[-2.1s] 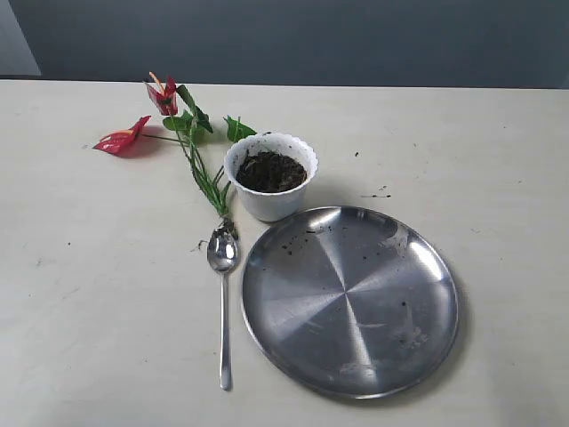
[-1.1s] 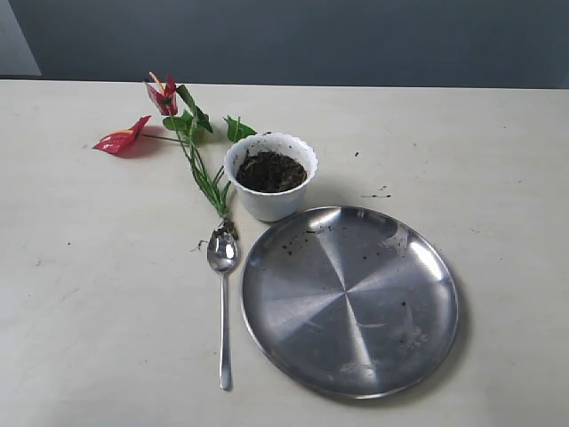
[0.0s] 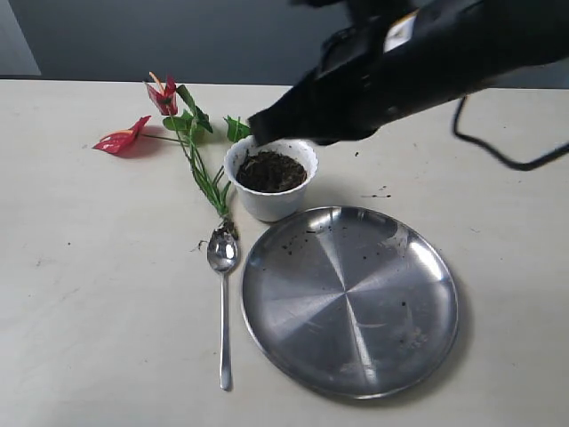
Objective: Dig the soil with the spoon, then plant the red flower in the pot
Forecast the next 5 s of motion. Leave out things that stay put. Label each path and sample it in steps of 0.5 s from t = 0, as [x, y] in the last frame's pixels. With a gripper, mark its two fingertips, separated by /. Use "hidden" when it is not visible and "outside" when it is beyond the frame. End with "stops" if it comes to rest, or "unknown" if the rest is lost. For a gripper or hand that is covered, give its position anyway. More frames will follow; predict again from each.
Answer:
long metal spoon: [223, 301] [223, 301] [223, 301] [223, 301] [223, 301] [223, 301] [217, 303] [193, 295] [229, 184] [307, 111] [325, 122]
robot's right gripper: [284, 127]/[284, 127] [208, 249]/[225, 238] [197, 281]/[228, 264] [195, 289]/[227, 275] [195, 292]/[227, 279] [198, 300]/[230, 288] [212, 301]/[223, 297] [194, 305]/[197, 304] [216, 182]/[218, 180] [331, 101]/[331, 98] [337, 117]/[336, 114]

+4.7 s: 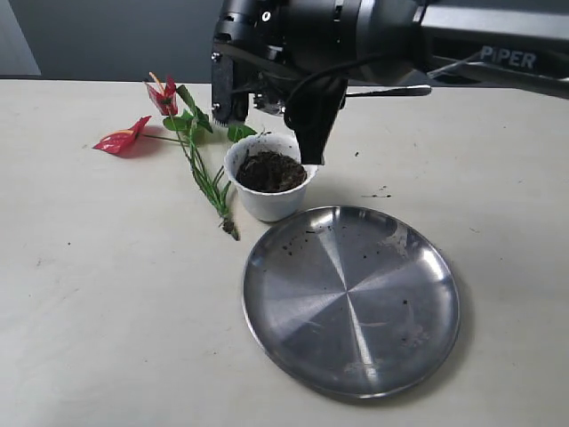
long metal spoon: [333, 95] [320, 141] [304, 144] [310, 136] [315, 145] [341, 146] [338, 127] [313, 124] [299, 130] [304, 123] [314, 116]
robot's right gripper: [331, 98]/[331, 95] [337, 135]/[336, 133] [304, 148]/[302, 145] [314, 120]/[313, 118] [338, 173]/[340, 171] [333, 151]/[335, 150] [356, 111]/[357, 108] [310, 127]/[309, 125] [302, 127]/[301, 126] [306, 135]/[304, 134] [303, 134]/[301, 133]

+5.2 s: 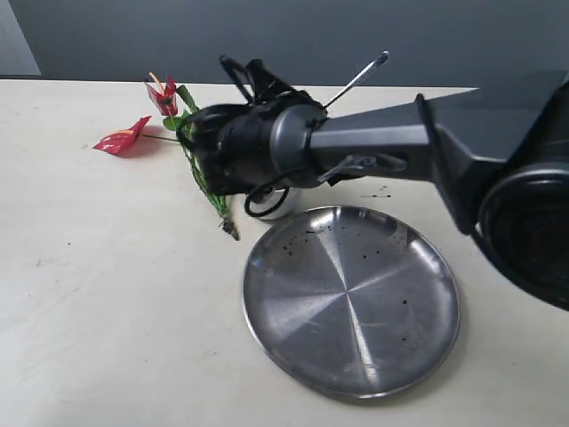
long metal spoon: [318, 113] [362, 165] [334, 248] [338, 258] [343, 268] [347, 278] stops
robot's right gripper: [322, 112]/[321, 110] [358, 162]/[360, 160] [327, 246]/[328, 244] [355, 265]/[356, 262] [346, 274]/[346, 272] [340, 279]/[346, 262] [312, 242]/[322, 225] [165, 134]/[199, 113] [167, 139]/[199, 123] [173, 160]/[204, 144] [180, 158]/[192, 152]

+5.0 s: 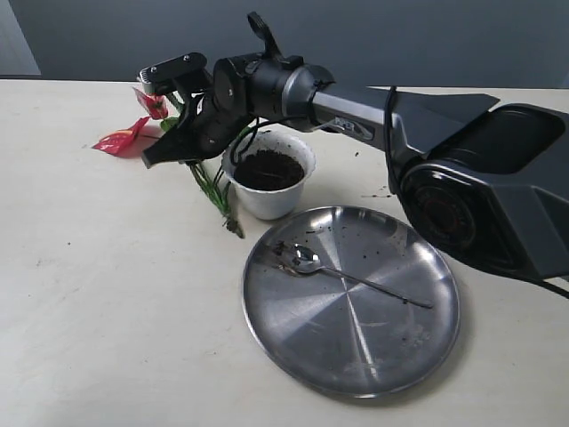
red flower with green stems: [181, 147] [164, 98] [146, 49] [129, 0] [207, 4] [284, 9] [329, 22] [302, 18] [310, 20] [310, 30] [293, 52]
robot's right gripper: [180, 158]/[192, 152] [165, 163]/[168, 162] [133, 94]/[137, 93] outside [176, 20]/[180, 17] outside [307, 41]/[311, 41] [277, 36]/[280, 36] [288, 51]/[292, 51] [284, 45]/[287, 45] [271, 89]/[274, 89]

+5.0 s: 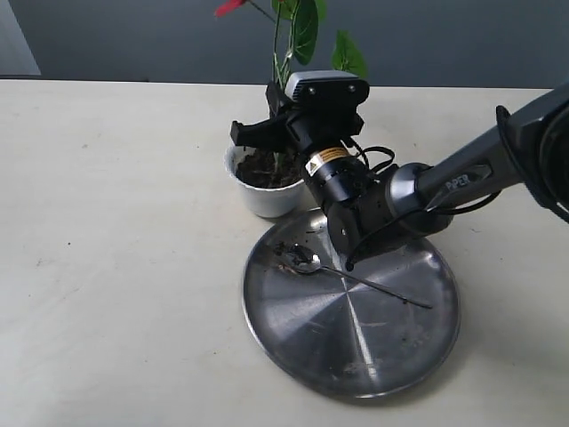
red flower with green stems: [293, 52] [278, 54] [279, 60] [273, 64] [281, 63] [286, 62] [274, 63] [252, 64] [252, 62] [373, 80] [269, 61]
white pot of soil: [270, 173] [270, 173] [270, 173] [270, 173] [270, 173] [270, 173] [270, 173] [270, 173] [270, 173] [283, 173] [271, 173]
robot's right gripper: [271, 89]/[274, 89] [260, 100]/[263, 99] [275, 116]/[278, 116] [265, 135]/[268, 135] [275, 141]/[277, 141] [284, 141]/[287, 141] [271, 143]/[273, 143] [269, 145]/[272, 145] [267, 152]/[275, 150] [270, 183]/[285, 180] [255, 148]/[271, 144]

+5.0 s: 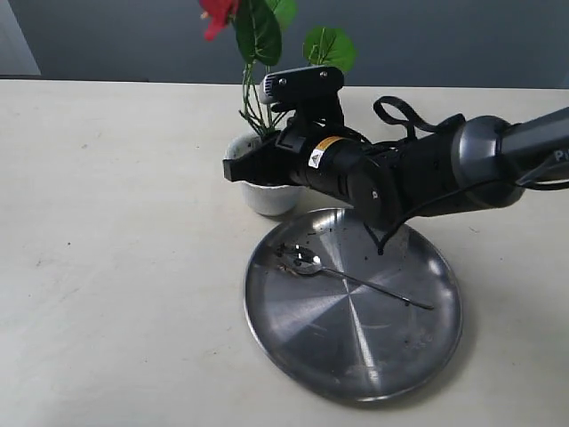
red flower with green stems: [269, 61] [269, 69] stops
robot's right gripper: [255, 148]/[271, 144] [270, 134]/[270, 134] [364, 133]/[364, 133] [418, 83]/[418, 83] outside outside outside stops

